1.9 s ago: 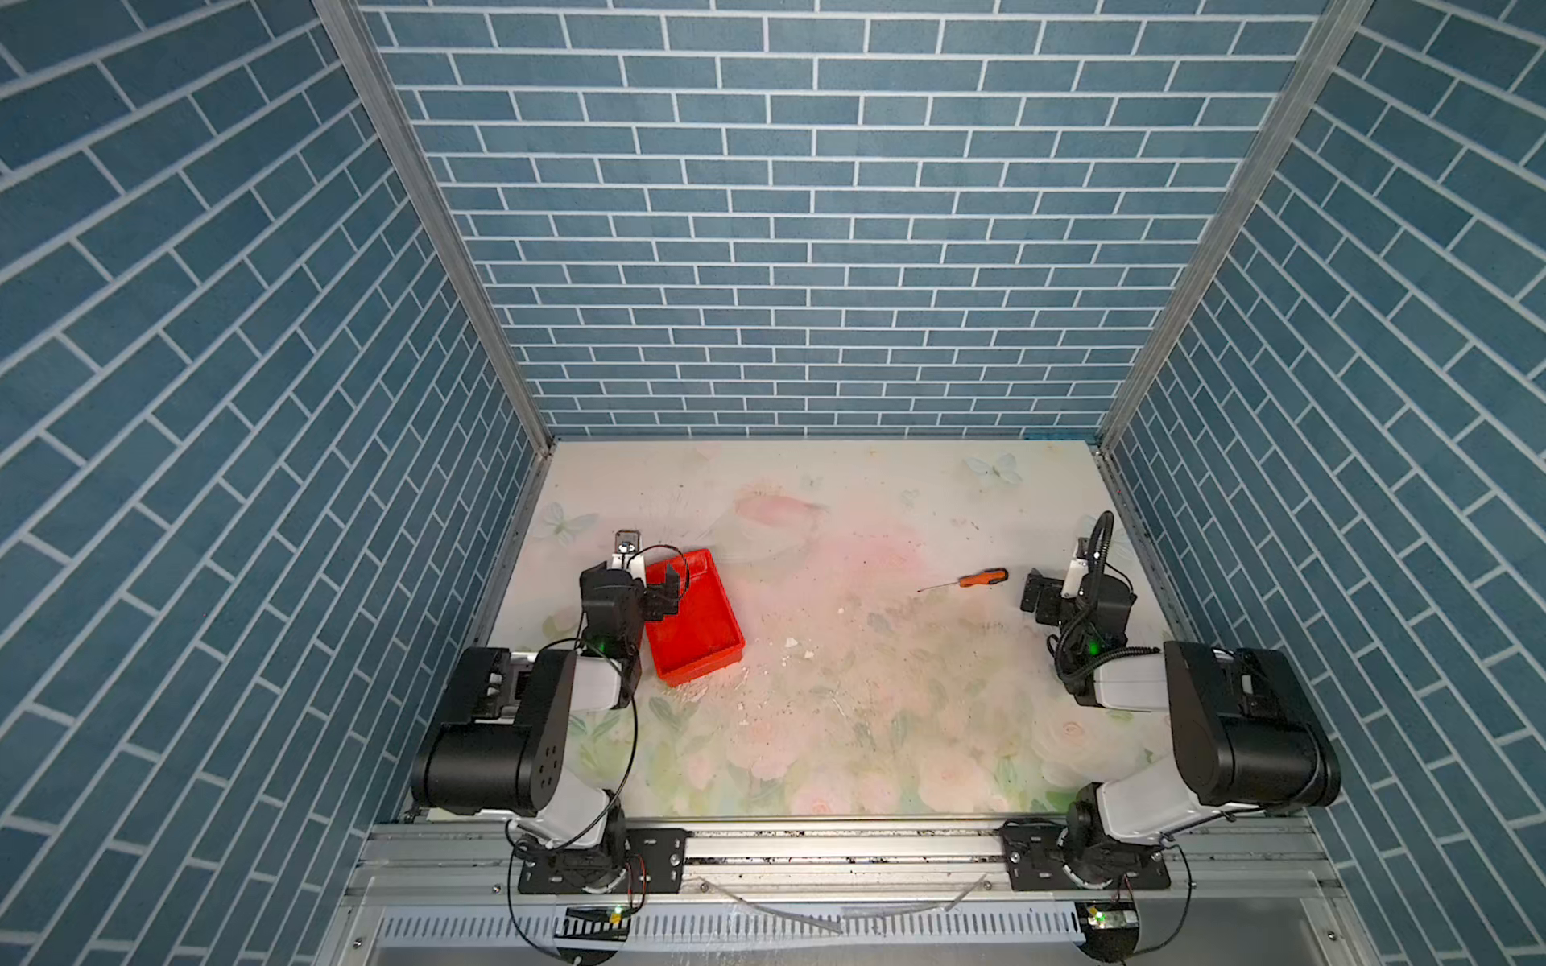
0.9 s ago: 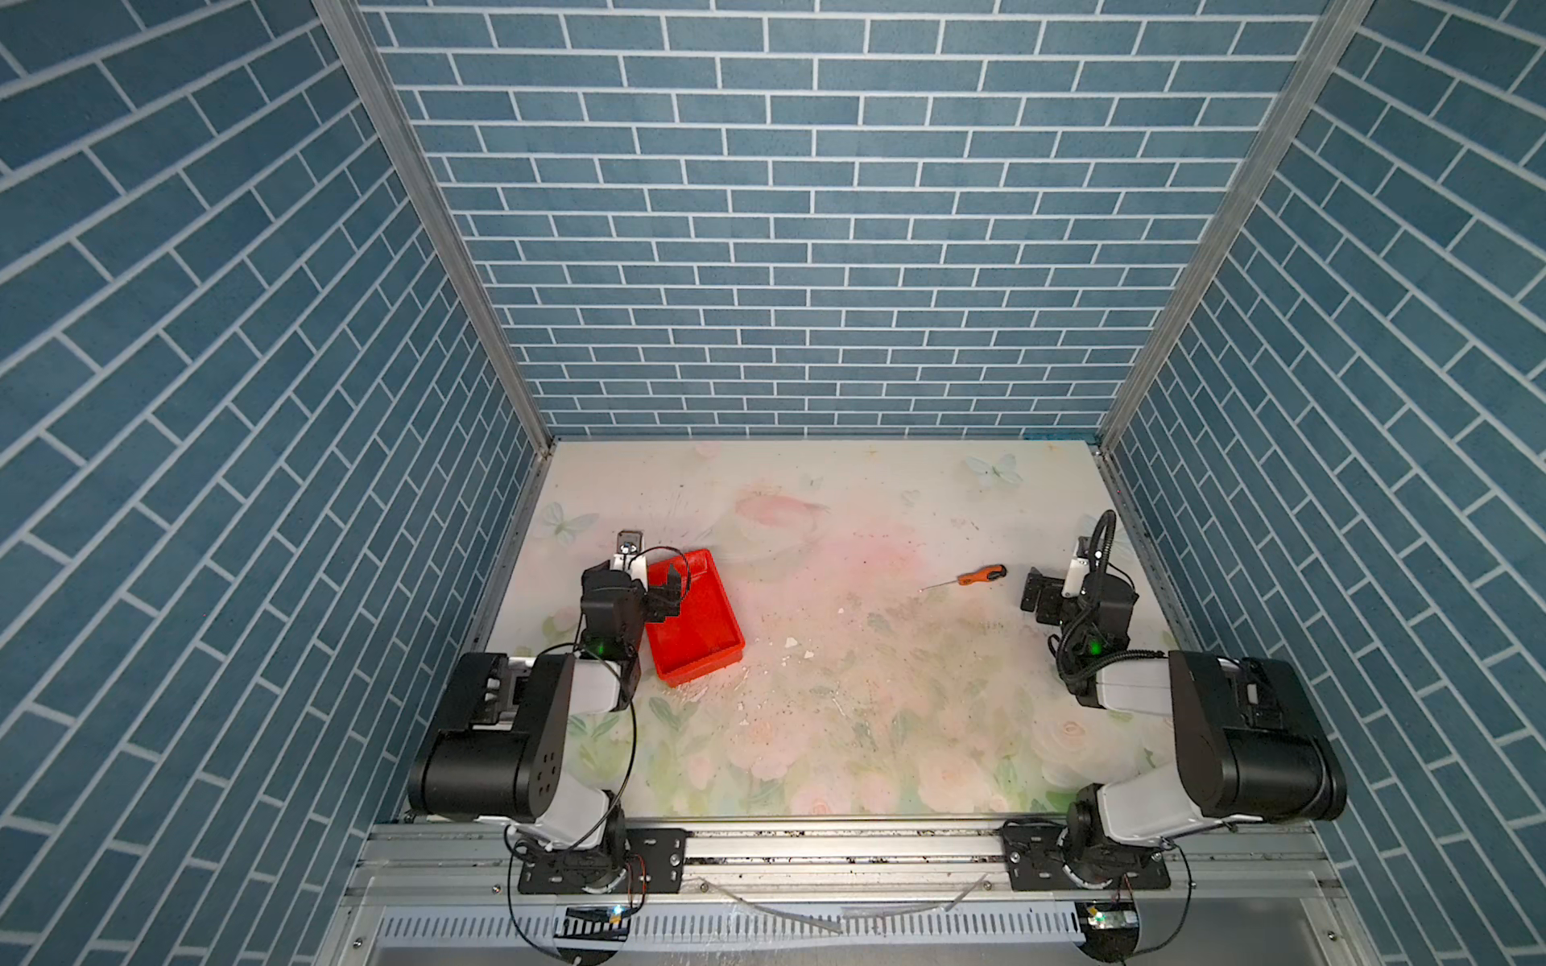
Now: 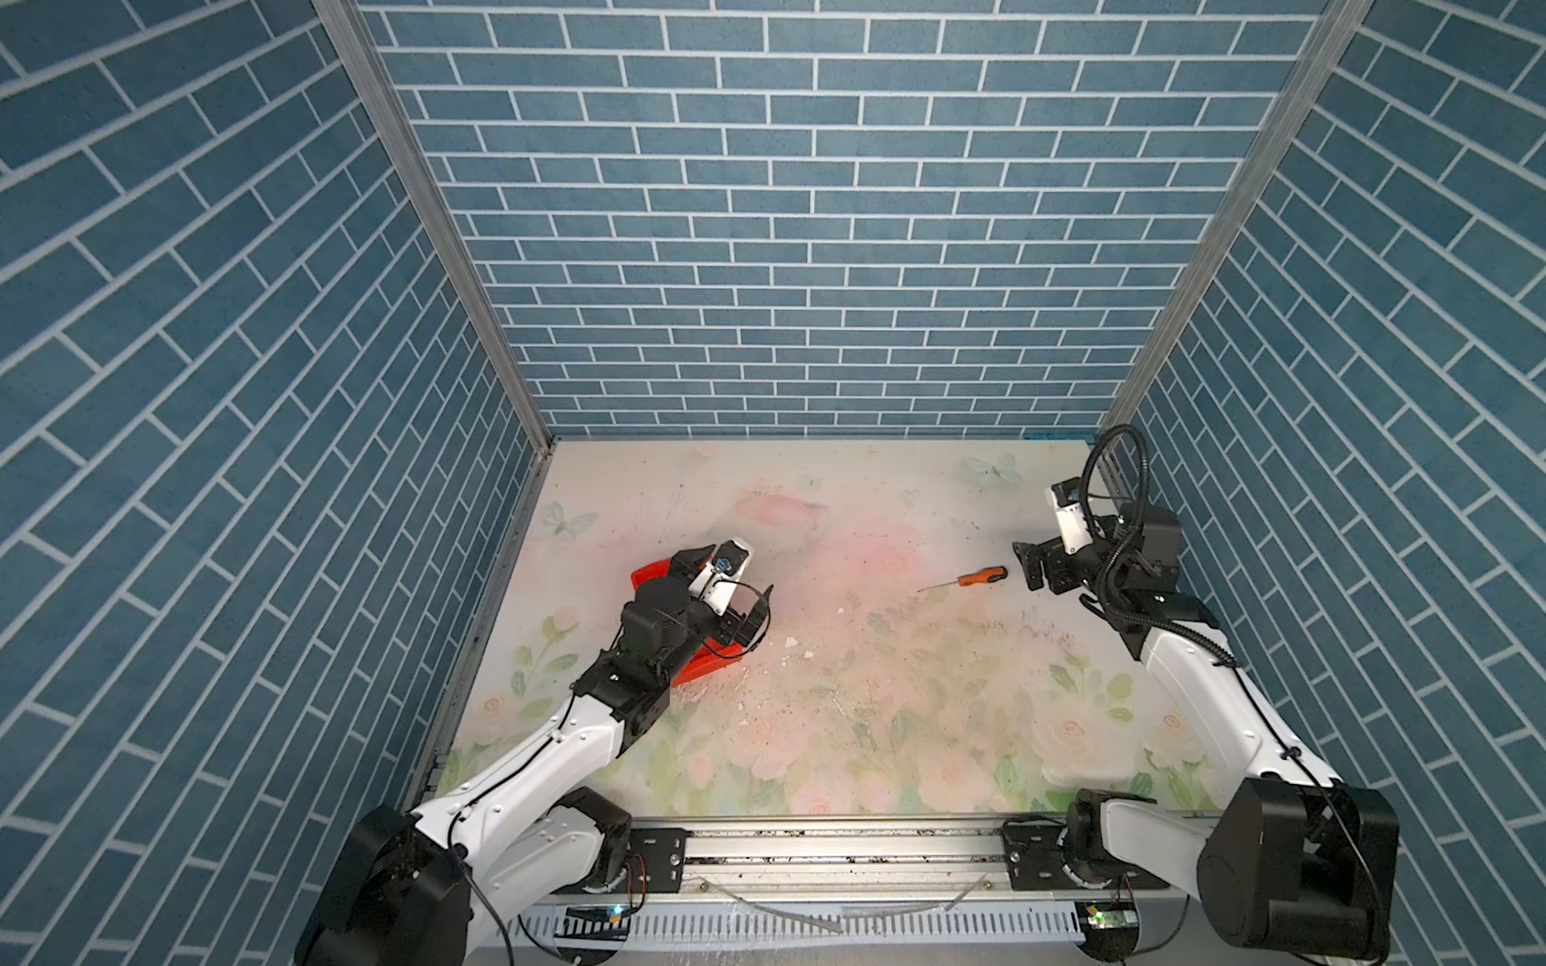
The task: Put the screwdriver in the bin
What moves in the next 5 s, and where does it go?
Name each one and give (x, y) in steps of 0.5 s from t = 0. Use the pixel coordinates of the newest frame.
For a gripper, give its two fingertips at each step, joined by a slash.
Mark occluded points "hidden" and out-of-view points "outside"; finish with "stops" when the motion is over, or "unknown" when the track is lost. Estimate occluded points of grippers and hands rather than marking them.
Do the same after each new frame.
orange-handled screwdriver: (971, 580) (971, 580) (971, 580) (971, 580) (971, 575) (971, 572) (967, 567) (948, 538) (917, 517) (887, 514) (868, 517)
left gripper: (715, 548)/(771, 589) (792, 592)/(839, 646) (815, 607)/(859, 665) (815, 607)/(858, 665) (811, 603)/(855, 661) (808, 599)/(853, 656) (808, 589)/(857, 636) (829, 565)/(877, 583) (838, 527)/(888, 538) (849, 514)/(882, 526) (850, 511)/(870, 523)
right gripper: (1014, 543)/(1077, 534) (984, 580)/(1017, 550) (976, 591)/(995, 561) (974, 594)/(987, 567) (978, 589)/(988, 570) (981, 585)/(990, 573) (976, 584)/(986, 572) (953, 558)/(964, 548) (916, 541)/(928, 531) (888, 542)/(899, 530) (877, 547)/(890, 531)

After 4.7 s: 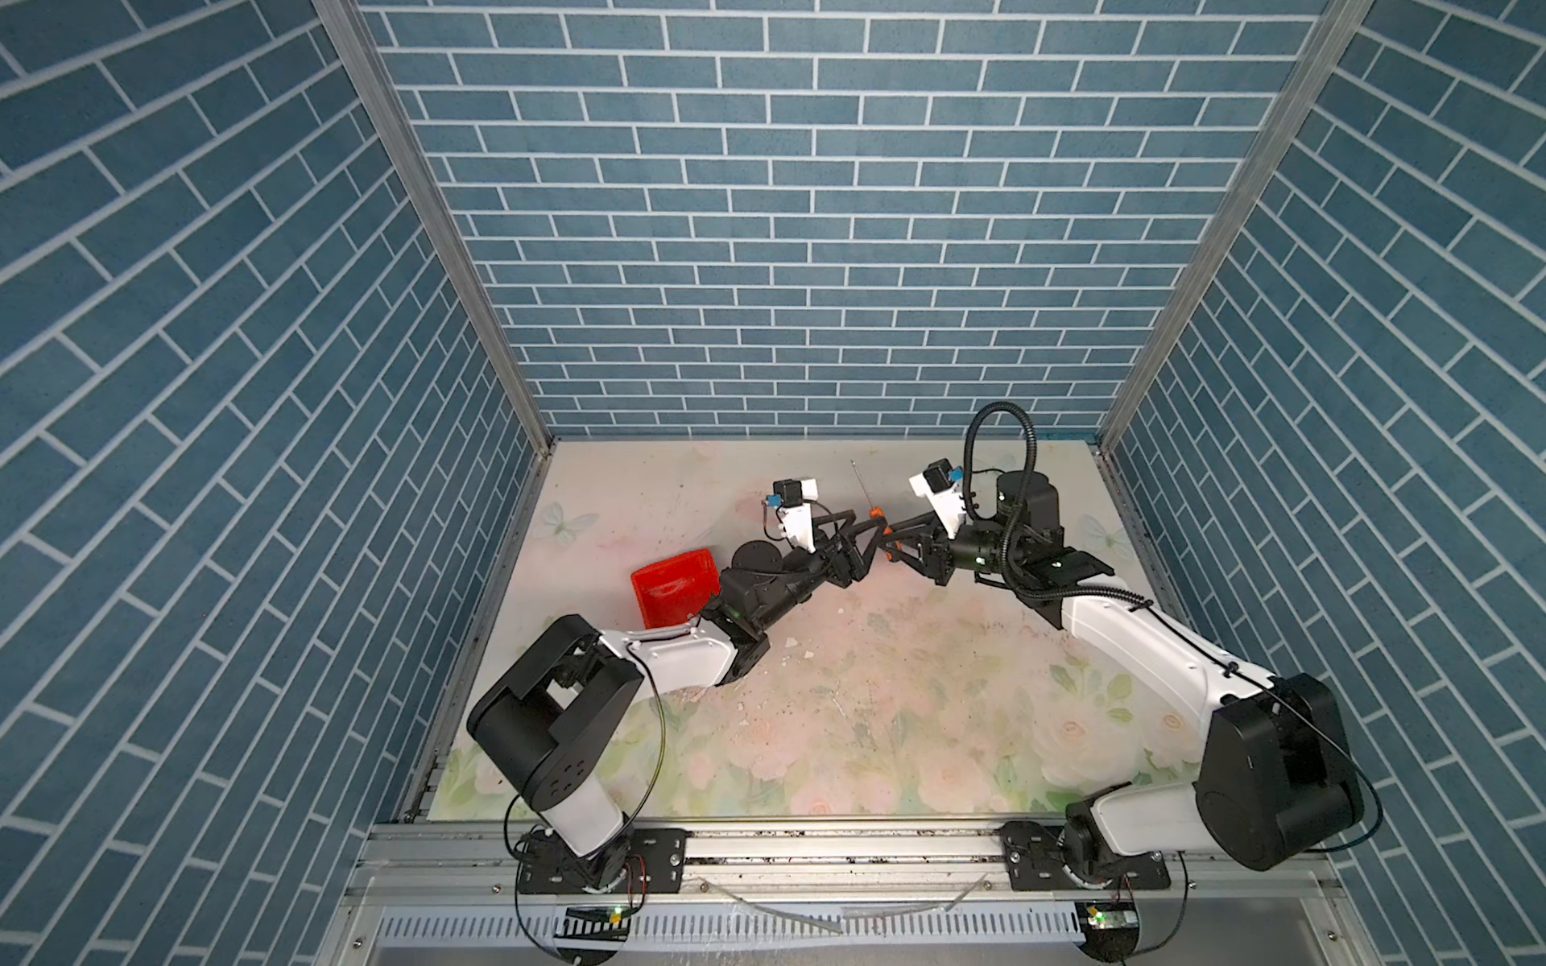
orange-handled screwdriver: (877, 514) (862, 518) (846, 522) (831, 526) (778, 558) (725, 590) (691, 613) (687, 625) (682, 638) stops
left gripper: (855, 512)/(879, 524) (846, 511)/(865, 522) (837, 510)/(850, 519) (829, 510)/(836, 517) (775, 548)/(784, 552) (721, 586)/(732, 587) (685, 610)/(702, 611) (675, 614)/(704, 616) (666, 617)/(707, 622) (652, 599)/(708, 605) (637, 575)/(708, 582)
right gripper: (879, 543)/(889, 531) (876, 550)/(891, 530) (873, 556)/(894, 530) (870, 563)/(896, 529) (833, 579)/(860, 545) (797, 596)/(824, 560) (775, 606)/(802, 570) (774, 606)/(802, 570) (773, 606)/(802, 570) (822, 576)/(861, 551) (884, 539)/(934, 526)

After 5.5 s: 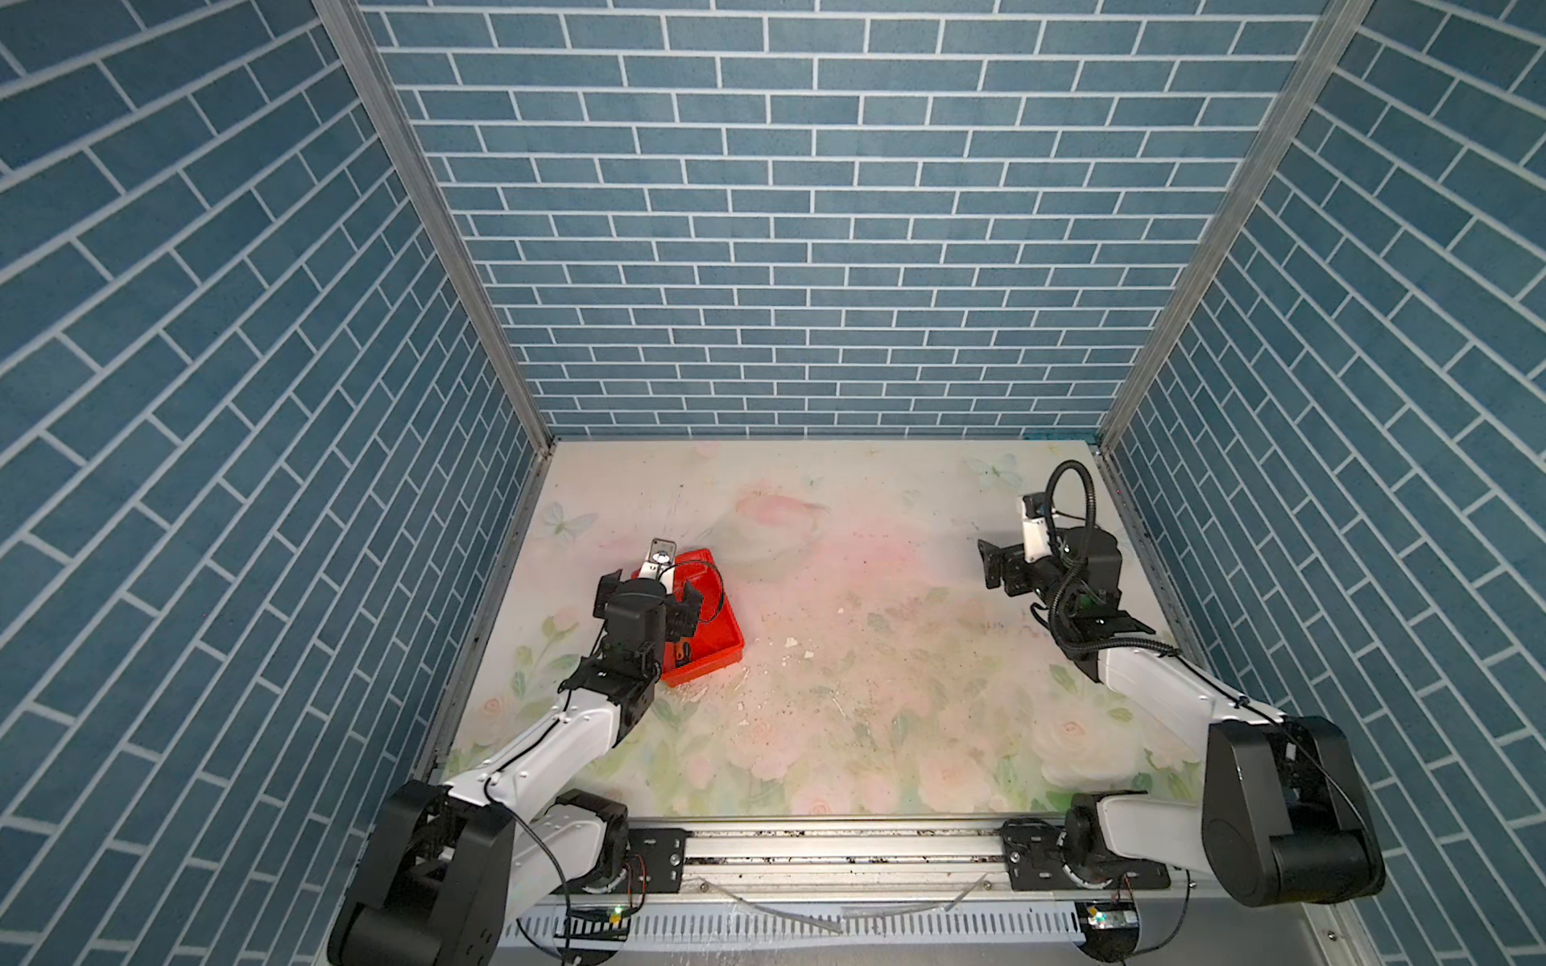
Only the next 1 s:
right gripper: (978, 541)/(1044, 541) (1007, 570)/(1077, 572) (1014, 570)/(1085, 572)

